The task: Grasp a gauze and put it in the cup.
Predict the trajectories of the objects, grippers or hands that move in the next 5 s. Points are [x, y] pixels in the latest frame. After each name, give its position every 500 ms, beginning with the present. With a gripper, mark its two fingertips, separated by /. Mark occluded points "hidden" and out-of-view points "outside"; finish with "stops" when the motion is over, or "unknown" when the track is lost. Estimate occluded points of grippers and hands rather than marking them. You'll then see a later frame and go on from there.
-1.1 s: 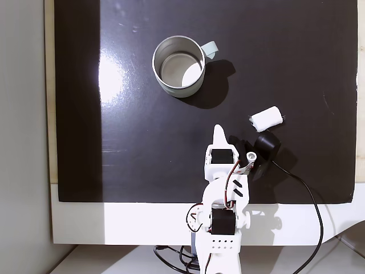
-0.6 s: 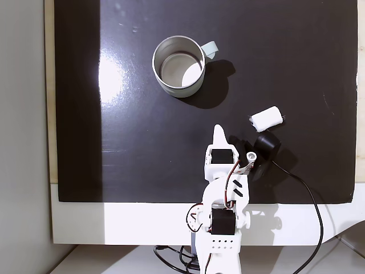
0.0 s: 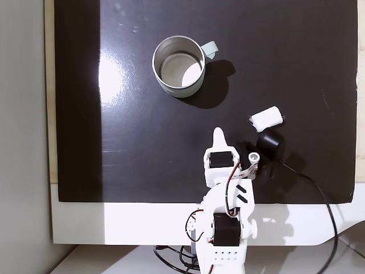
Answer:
white gauze roll: [266, 119] [266, 119] [266, 119] [266, 119] [266, 119] [268, 122] [273, 131] [280, 122] [277, 106] [248, 73] [199, 52]
gripper: [221, 129]/[221, 129] [249, 136]/[248, 133] [279, 138]/[272, 113] [284, 140]/[271, 112] [282, 138]/[270, 112] [274, 134]/[262, 109] [273, 133]/[271, 129] [283, 125]/[281, 120] [286, 113]/[285, 108] [254, 72]/[253, 66] [195, 56]/[194, 50]

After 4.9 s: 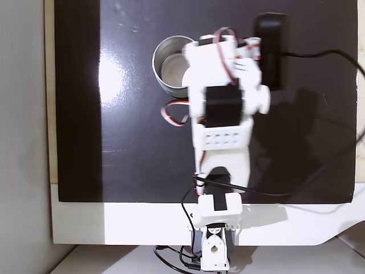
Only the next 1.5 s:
white gauze roll: [204, 51] [179, 56] [177, 56] hidden
gripper: [208, 54]/[207, 48] [183, 62]/[182, 57] [184, 65]/[180, 47] [185, 67]/[179, 37]

